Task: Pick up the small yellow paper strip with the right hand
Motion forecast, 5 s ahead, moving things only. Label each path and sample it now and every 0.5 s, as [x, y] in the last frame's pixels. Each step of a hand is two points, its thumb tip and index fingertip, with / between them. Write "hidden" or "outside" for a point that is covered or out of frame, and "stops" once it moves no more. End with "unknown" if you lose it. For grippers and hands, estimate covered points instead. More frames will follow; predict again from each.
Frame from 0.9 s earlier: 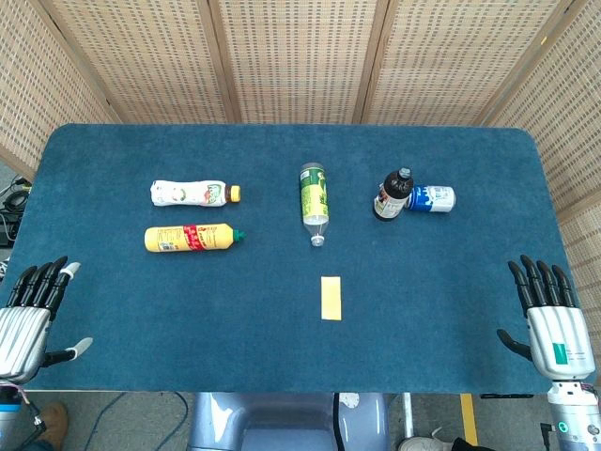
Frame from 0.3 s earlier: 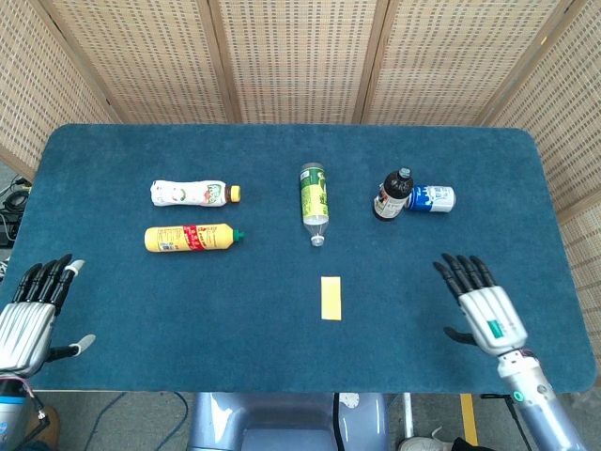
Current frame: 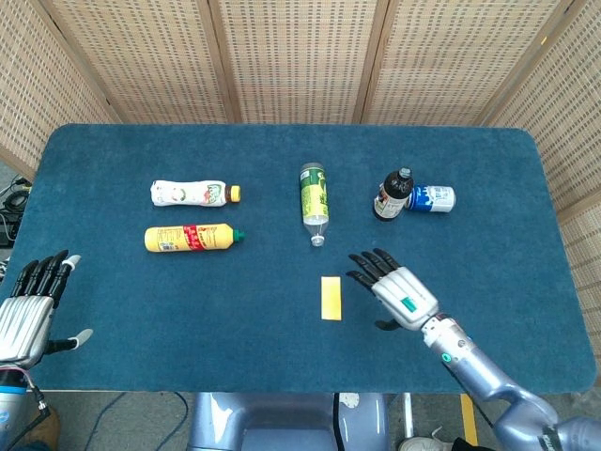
small yellow paper strip: [331, 298] [331, 298] [331, 298] [331, 294] [331, 296] [331, 298] [331, 298] [331, 296] [327, 294] [317, 282] [285, 249]
right robot hand: [377, 323]/[347, 273] [329, 324]/[304, 289] [331, 325]/[307, 292] [335, 313]/[315, 280] [342, 317]/[321, 283] [339, 323]/[319, 289] [335, 321]/[318, 288] [332, 314]/[320, 287] [326, 303]/[319, 291] [316, 287]/[310, 277] [283, 252]/[278, 244]

